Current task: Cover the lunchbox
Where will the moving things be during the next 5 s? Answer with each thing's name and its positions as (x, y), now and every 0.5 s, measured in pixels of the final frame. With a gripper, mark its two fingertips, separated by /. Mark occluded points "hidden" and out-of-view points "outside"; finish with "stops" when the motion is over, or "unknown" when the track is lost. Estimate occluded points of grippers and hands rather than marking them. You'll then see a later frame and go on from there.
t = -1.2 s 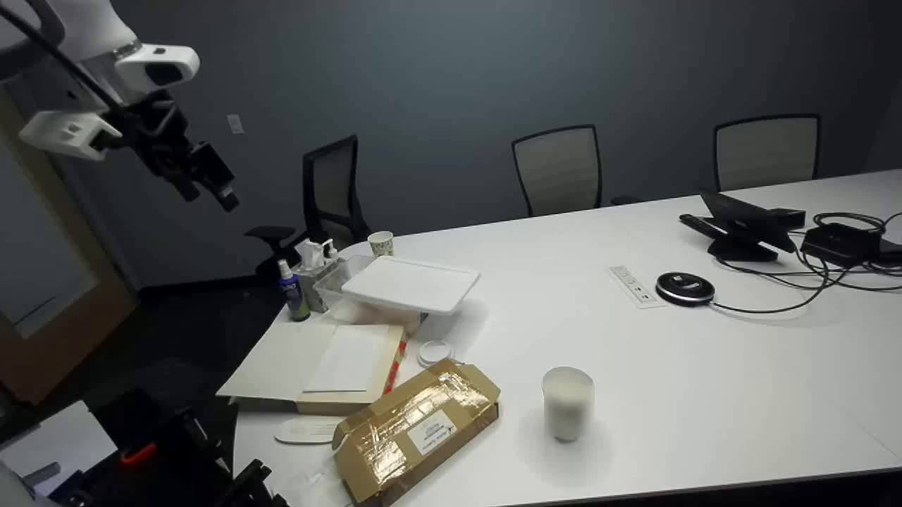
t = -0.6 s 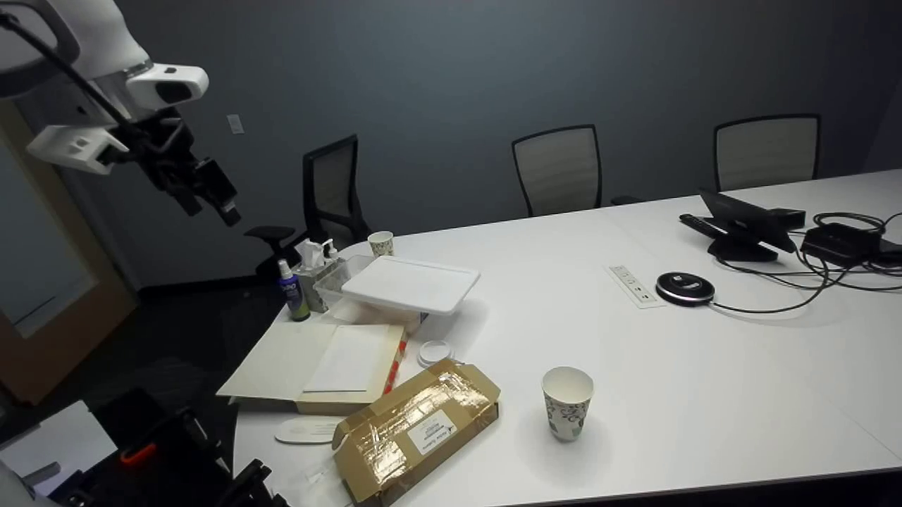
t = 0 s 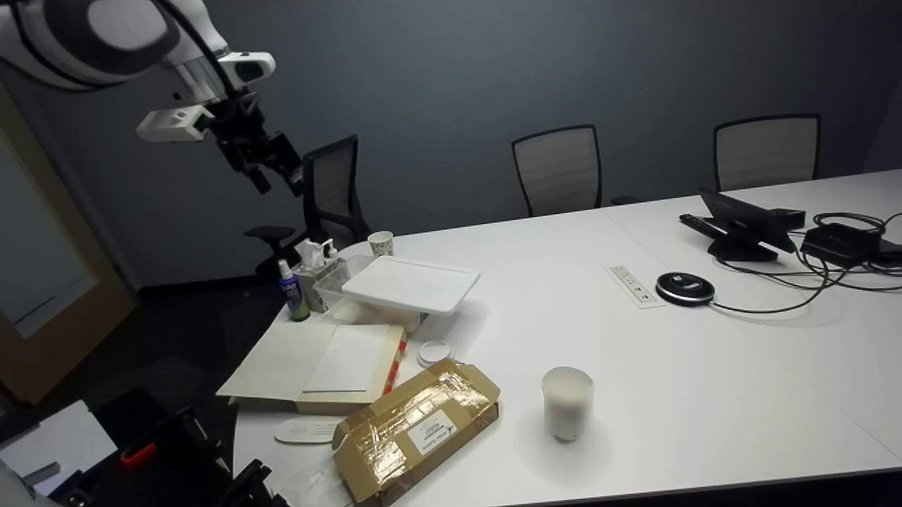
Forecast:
white lunchbox lid: (410, 283) (410, 283) (410, 283) (411, 283) (411, 283) (410, 283) (408, 282) (405, 281) (396, 277) stops
gripper: (303, 192)/(270, 190) (344, 207)/(313, 205) (353, 223)/(324, 221) (361, 249)/(335, 247) (369, 260)/(344, 257) (370, 269)/(345, 265) (369, 274)/(345, 268) (364, 271)/(341, 262) (356, 271)/(333, 260) (350, 272)/(326, 260) (347, 263)/(324, 251)

